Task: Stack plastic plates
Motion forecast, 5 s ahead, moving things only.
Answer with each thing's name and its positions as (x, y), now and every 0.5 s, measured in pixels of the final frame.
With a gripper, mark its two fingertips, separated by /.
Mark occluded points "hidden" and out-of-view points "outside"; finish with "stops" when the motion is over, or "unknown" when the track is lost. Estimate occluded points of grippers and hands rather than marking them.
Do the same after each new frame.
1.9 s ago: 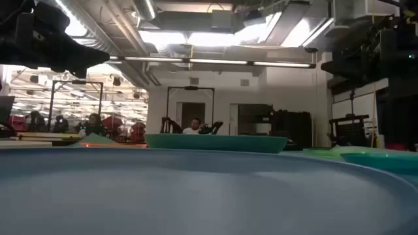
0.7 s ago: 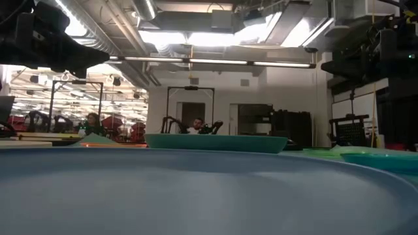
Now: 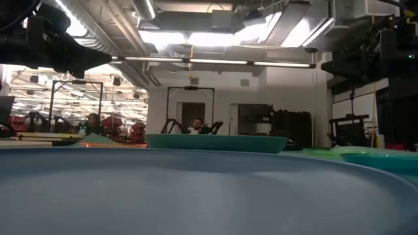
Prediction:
large blue plate: (199, 193) (199, 193) (199, 193) (199, 193) (199, 193) (199, 193) (199, 193) (199, 193) (199, 193) (199, 193) (175, 192)
robot's left gripper: (111, 58)/(111, 58) (111, 55)/(110, 55) (111, 46)/(111, 45) (117, 38)/(117, 37) (137, 48)/(137, 47) (152, 71)/(152, 69) (165, 94)/(167, 88) (162, 109)/(169, 105) (158, 129)/(165, 126) (157, 145)/(164, 143) (165, 145)/(168, 144)
robot's right gripper: (323, 70)/(323, 70) (323, 70)/(323, 70) (323, 70)/(323, 70) (322, 62)/(322, 62) (315, 69)/(315, 69) (310, 68)/(310, 68) (305, 66)/(305, 66) (297, 57)/(297, 57) (295, 51)/(295, 51) (293, 56)/(293, 56) (293, 57)/(293, 57)

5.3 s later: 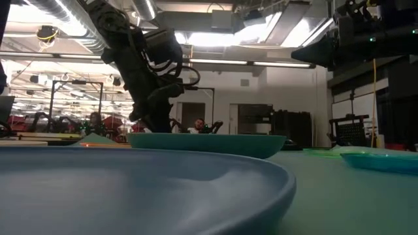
deep green plate: (207, 145) (211, 142) (216, 134) (216, 118) (175, 81) (104, 35) (91, 150) (115, 139) stops
robot's left gripper: (169, 143)/(170, 142) (179, 135)/(180, 134) (192, 115)/(192, 115) (196, 106)/(196, 106) (177, 66)/(177, 66) (130, 64)/(129, 64) (114, 112)/(113, 111) (127, 118)/(121, 113) (8, 78)/outside outside outside
robot's right gripper: (293, 57)/(293, 57) (293, 57)/(293, 57) (293, 58)/(293, 58) (293, 57)/(293, 57) (293, 58)/(293, 58) (293, 58)/(293, 58) (293, 55)/(293, 55) (293, 55)/(293, 55) (293, 53)/(293, 53) (299, 42)/(299, 42) (321, 17)/(321, 17)

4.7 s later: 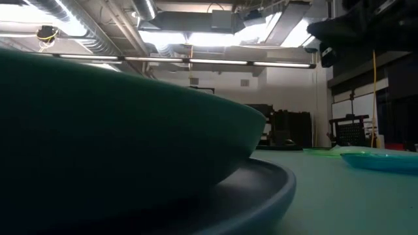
large blue plate: (138, 192) (138, 192) (138, 192) (158, 192) (207, 175) (233, 167) (241, 166) stops
deep green plate: (116, 138) (116, 138) (116, 138) (138, 144) (205, 145) (234, 144) (241, 144) stops
robot's left gripper: outside outside outside outside (20, 181)/outside (98, 157)/(91, 150) (34, 89)/(15, 74) (79, 117)/(72, 110) (7, 129)/outside (44, 127)/(40, 126) (141, 121)/(139, 126)
robot's right gripper: (309, 30)/(309, 30) (324, 17)/(324, 17) (323, 18)/(323, 18) (322, 19)/(322, 19) (322, 15)/(322, 15) (322, 15)/(322, 15) (322, 15)/(322, 15) (322, 19)/(322, 19) (322, 19)/(322, 19) (318, 25)/(318, 25) (319, 24)/(319, 24)

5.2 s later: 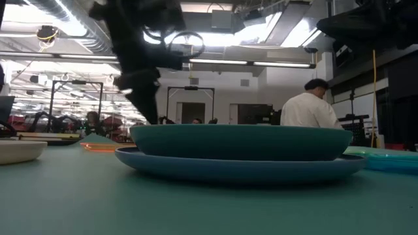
black plate: hidden hidden hidden hidden hidden hidden hidden hidden hidden (218, 112) (221, 102)
robot's left gripper: (156, 121)/(156, 126) (180, 118)/(179, 122) (179, 123)/(179, 126) (182, 135)/(181, 139) (184, 143)/(182, 148) (183, 145)/(182, 149) (183, 147)/(182, 148) (187, 143)/(187, 143) (197, 120)/(197, 121) (200, 111)/(199, 111) (191, 101)/(190, 101)
robot's right gripper: (321, 26)/(321, 26) (321, 39)/(321, 39) (320, 48)/(320, 48) (321, 51)/(321, 51) (319, 54)/(319, 54) (318, 56)/(318, 56) (318, 56)/(318, 56) (318, 57)/(318, 57) stops

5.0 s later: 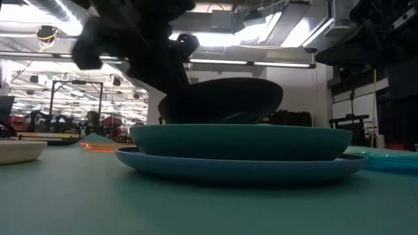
black plate: (221, 102) (226, 99) (231, 121) hidden hidden hidden hidden hidden hidden hidden hidden
robot's left gripper: (191, 101)/(190, 101) (182, 98)/(180, 98) (184, 126)/(182, 126) (188, 122)/(177, 123) (181, 79)/(172, 76) (130, 90)/(119, 82) (56, 109)/(41, 100) (19, 134)/(6, 131) (6, 139)/outside (11, 128)/(6, 128) (6, 135)/(2, 135)
robot's right gripper: (319, 59)/(319, 59) (319, 60)/(319, 60) (318, 65)/(318, 65) (318, 65)/(318, 65) (316, 54)/(316, 54) (315, 43)/(315, 43) (314, 24)/(314, 24) stops

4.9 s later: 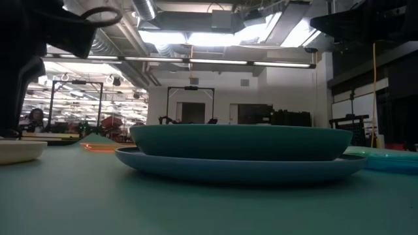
cream plate: (18, 151) (16, 151) (25, 152) (41, 152) (44, 149) (62, 123) (110, 104) (153, 90) (186, 70) (206, 68) (216, 81)
robot's left gripper: (9, 131)/(5, 131) outside outside outside outside (42, 117)/(41, 117) (91, 94)/(90, 94) (137, 75)/(137, 75) (176, 46)/(175, 45) (198, 39)/(197, 38) (205, 68)/(204, 68)

